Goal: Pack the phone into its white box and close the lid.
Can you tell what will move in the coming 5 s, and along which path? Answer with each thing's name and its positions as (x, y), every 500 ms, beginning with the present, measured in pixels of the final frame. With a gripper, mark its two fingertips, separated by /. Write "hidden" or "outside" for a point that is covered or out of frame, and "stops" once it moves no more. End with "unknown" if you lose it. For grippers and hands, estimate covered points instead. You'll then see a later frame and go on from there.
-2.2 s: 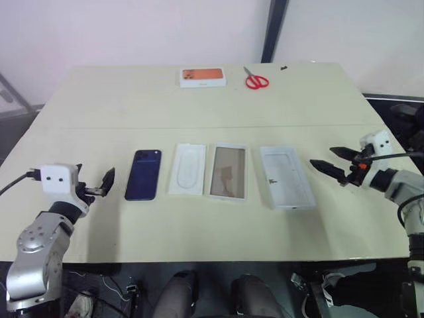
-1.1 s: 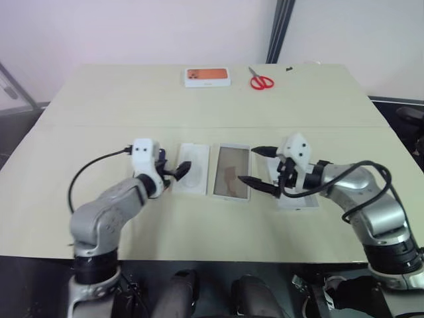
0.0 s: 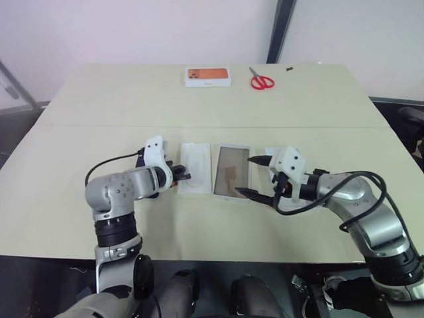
white insert tray: (195, 168) (183, 153) (186, 152) (192, 155) (199, 157) (206, 171) (209, 176) (206, 176) stops
white box base with brown interior: (229, 172) (229, 172) (223, 174) (217, 176) (210, 178) (210, 178) (210, 178) (206, 178) stops
left gripper: (190, 176)/(185, 170) (176, 161)/(173, 157) (177, 158)/(175, 157) (183, 158)/(181, 162) (188, 158)/(187, 167) (198, 169)/(197, 180) (200, 155)/(194, 164) (171, 172)/(155, 169) (152, 174)/(132, 170) (138, 171)/(116, 169) (131, 168)/(115, 174)
right gripper: (235, 188)/(248, 159) (235, 200)/(239, 184) (231, 204)/(232, 189) (225, 205)/(225, 188) (219, 207)/(219, 186) (230, 199)/(231, 179) (227, 181)/(229, 175) (207, 174)/(207, 170) (200, 169)/(199, 165) (196, 164)/(195, 160) (174, 173)/(174, 169)

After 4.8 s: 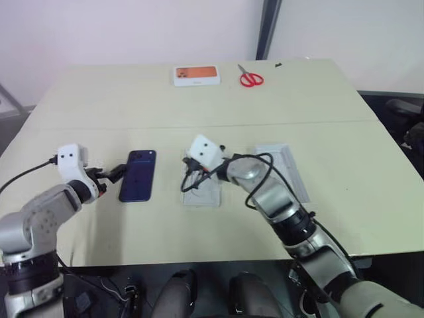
dark blue phone: (144, 175) (146, 175) (164, 176) (169, 174) (165, 174) (166, 172) (169, 167) (177, 155) (210, 165) (216, 174) (218, 178)
white insert tray: (205, 176) (207, 177) (213, 178) (217, 178) (217, 178) (217, 178) (217, 178) (217, 178) (217, 178) hidden hidden
white box base with brown interior: (205, 178) (207, 178) (214, 179) (217, 179) stops
left gripper: (127, 166)/(105, 170) (143, 171)/(132, 178) (170, 173)/(158, 180) (173, 174)/(166, 180) (170, 170)/(165, 176) (164, 168)/(162, 174) (164, 163)/(162, 169) (168, 151)/(167, 158) (203, 158)/(200, 165) (215, 155)/(202, 165) (207, 157)/(197, 161)
right gripper: (184, 163)/(184, 159) (167, 183)/(167, 178) (177, 184)/(177, 179) (181, 184)/(181, 179) (179, 184)/(179, 179) (179, 184)/(179, 179) (186, 178)/(186, 173) (212, 171)/(212, 168) (239, 181)/(240, 179) (240, 178)/(240, 176) (242, 178)/(242, 176)

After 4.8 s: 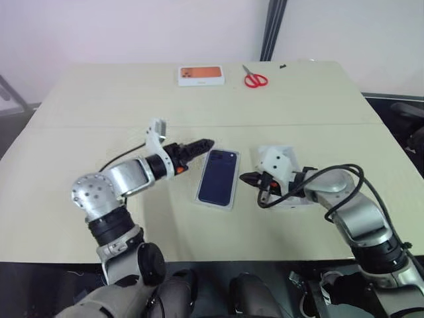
dark blue phone: (218, 178) (218, 178) (241, 183) (252, 189) (255, 191) (253, 191) (253, 191) (253, 191) (253, 191) hidden hidden
white box base with brown interior: (217, 179) (217, 179) (241, 184) (253, 189) stops
white box lid with blue phone picture: (286, 178) (286, 178) (290, 178) (297, 177) (299, 176) (300, 174) (273, 150) (235, 158) (228, 185) (248, 189) (250, 189)
left gripper: (214, 142)/(202, 151) (195, 181)/(190, 177) (225, 193)/(220, 187) (237, 198)/(232, 193) (231, 197)/(228, 191) (222, 202)/(220, 195) (204, 190)/(202, 184) (199, 176)/(197, 169) (220, 175)/(218, 167) (231, 180)/(228, 173) (218, 187)/(216, 181)
right gripper: (239, 178)/(240, 176) (245, 179)/(246, 176) (256, 187)/(256, 184) (268, 194)/(268, 190) (275, 195)/(276, 193) (286, 194)/(285, 190) (267, 166)/(270, 166) (230, 164)/(237, 170) (232, 179)/(244, 177) (269, 178)/(280, 167) (272, 181)/(275, 178)

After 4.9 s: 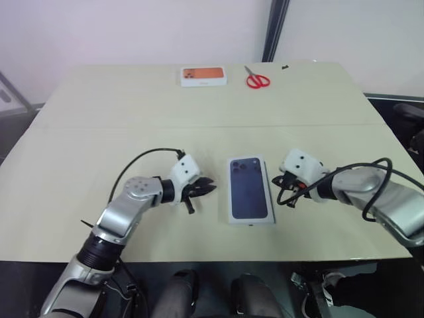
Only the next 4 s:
white box lid with blue phone picture: (249, 189) (252, 189) (256, 188) (258, 188) (260, 189) stops
left gripper: (217, 187)/(214, 181) (224, 188)/(222, 183) (232, 190)/(229, 184) (237, 191)/(233, 185) (239, 190)/(235, 184) (243, 183)/(239, 177) (241, 168)/(237, 164) (201, 167)/(197, 163) (156, 171)/(151, 168)
right gripper: (272, 181)/(274, 178) (274, 184)/(276, 180) (276, 186)/(277, 183) (277, 188)/(279, 184) (284, 188)/(286, 185) (282, 198)/(284, 196) (268, 198)/(270, 195) (278, 162)/(280, 160) (292, 146)/(294, 144)

